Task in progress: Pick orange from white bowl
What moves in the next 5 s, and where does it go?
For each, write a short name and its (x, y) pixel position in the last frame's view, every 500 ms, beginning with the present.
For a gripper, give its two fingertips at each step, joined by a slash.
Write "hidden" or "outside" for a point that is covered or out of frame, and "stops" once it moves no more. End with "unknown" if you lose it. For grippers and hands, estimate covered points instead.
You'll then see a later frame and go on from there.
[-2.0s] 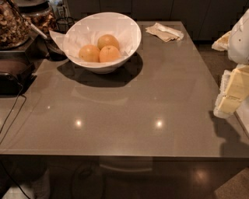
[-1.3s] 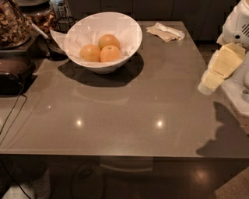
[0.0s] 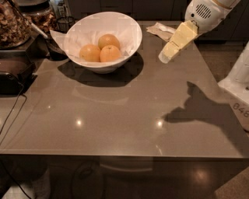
robot gripper: (163, 59)/(187, 26) (144, 52)/(171, 25) (131, 47)/(160, 27) (119, 43)/(152, 28) (90, 40)/(131, 28) (90, 41)/(131, 30) (89, 44)/(130, 35) (90, 46)/(129, 38) (93, 48)/(127, 40) (92, 50)/(125, 41) (93, 52)/(124, 43)

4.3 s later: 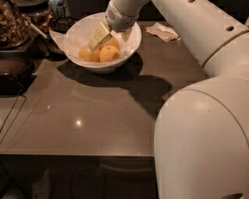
orange: (110, 56) (110, 56) (110, 56) (110, 56) (110, 55) (110, 55) (111, 55) (111, 54) (113, 52) (114, 48) (114, 40)
robot gripper: (92, 49)/(125, 40) (93, 52)/(124, 42) (93, 55)/(123, 45) (94, 57)/(123, 47) (96, 59)/(122, 49) (97, 61)/(121, 50) (99, 63)/(121, 52) (100, 62)/(121, 51) (101, 58)/(123, 48) (102, 52)/(124, 43) (103, 44)/(124, 36)

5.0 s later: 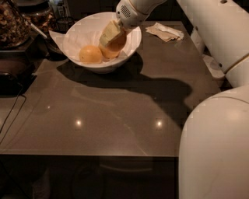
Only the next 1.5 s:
orange: (114, 40) (115, 39) (118, 39) (121, 40)
robot gripper: (103, 44)/(124, 36) (104, 43)/(125, 35) (106, 45)/(127, 35) (110, 47)/(130, 36)

